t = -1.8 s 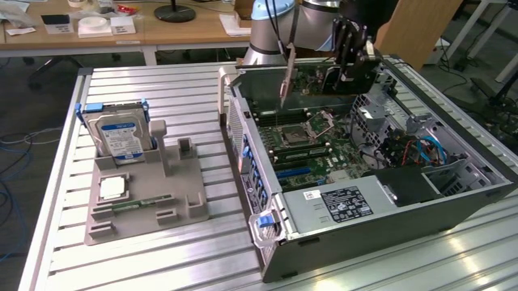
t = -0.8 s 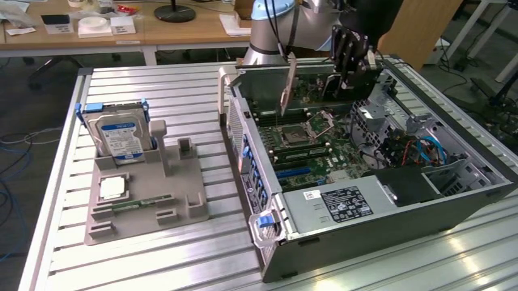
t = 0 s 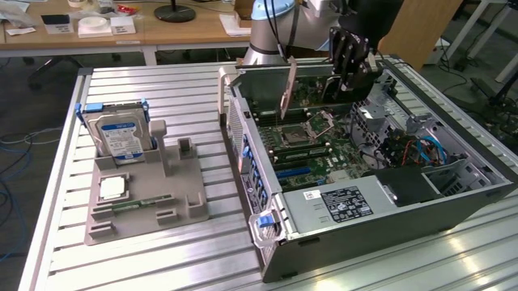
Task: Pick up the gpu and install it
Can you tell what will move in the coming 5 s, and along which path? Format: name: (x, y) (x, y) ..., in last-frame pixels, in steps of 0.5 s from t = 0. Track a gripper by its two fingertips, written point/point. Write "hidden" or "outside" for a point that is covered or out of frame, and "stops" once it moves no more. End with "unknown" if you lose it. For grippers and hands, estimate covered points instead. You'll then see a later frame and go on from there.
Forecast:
graphics card: (331, 91) (330, 91) (330, 91) (329, 92) (328, 92) (327, 93) (327, 94) (326, 96) (325, 99) (323, 103) (322, 107)
gripper: (334, 91)/(338, 98) (334, 92)/(338, 98) (333, 92)/(337, 98) (333, 92)/(337, 99) (332, 93)/(336, 99) (331, 93)/(335, 100) (331, 94)/(335, 101) (331, 96)/(335, 103) (329, 100)/(333, 107) (328, 104)/(332, 110) (326, 108)/(330, 114)

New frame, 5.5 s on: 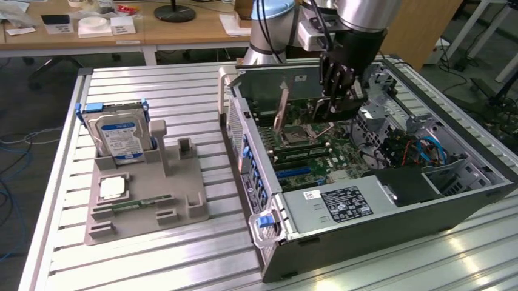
graphics card: (321, 111) (319, 114) (319, 115) (319, 115) (318, 115) (316, 117) (314, 120) (313, 123) (314, 128) (315, 133) (313, 137)
gripper: (325, 111)/(328, 118) (323, 115)/(327, 121) (323, 115)/(327, 122) (323, 115)/(326, 122) (323, 115)/(326, 122) (321, 116)/(325, 122) (318, 118)/(322, 125) (318, 123)/(322, 130) (320, 128)/(323, 135) (322, 132)/(325, 139) (319, 136)/(323, 143)

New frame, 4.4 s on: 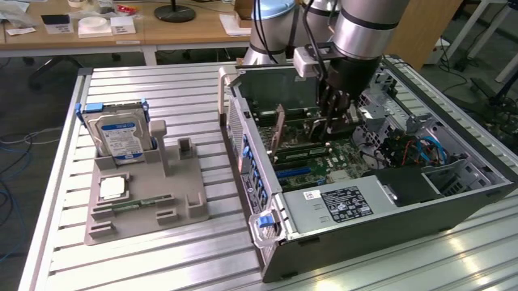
graphics card: (315, 132) (313, 136) (311, 140) (309, 143) (307, 146) (305, 149) (304, 150) (303, 152) (303, 154) (301, 155) (299, 157)
gripper: (321, 131)/(325, 138) (320, 135)/(323, 142) (317, 139)/(321, 146) (315, 142)/(318, 149) (313, 145)/(316, 152) (311, 148)/(315, 155) (310, 149)/(313, 156) (309, 150)/(312, 157) (308, 152)/(311, 159) (306, 155)/(309, 162) (305, 157)/(308, 164)

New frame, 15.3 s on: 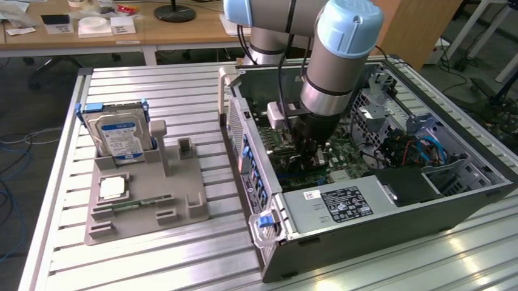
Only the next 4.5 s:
gripper: (297, 165)/(300, 172) (297, 165)/(300, 172) (296, 166)/(299, 173) (295, 167)/(298, 174) (295, 167)/(297, 174) (295, 165)/(298, 174) (297, 159)/(301, 168) (299, 152)/(303, 161) (301, 147)/(305, 157) (301, 149)/(304, 155)

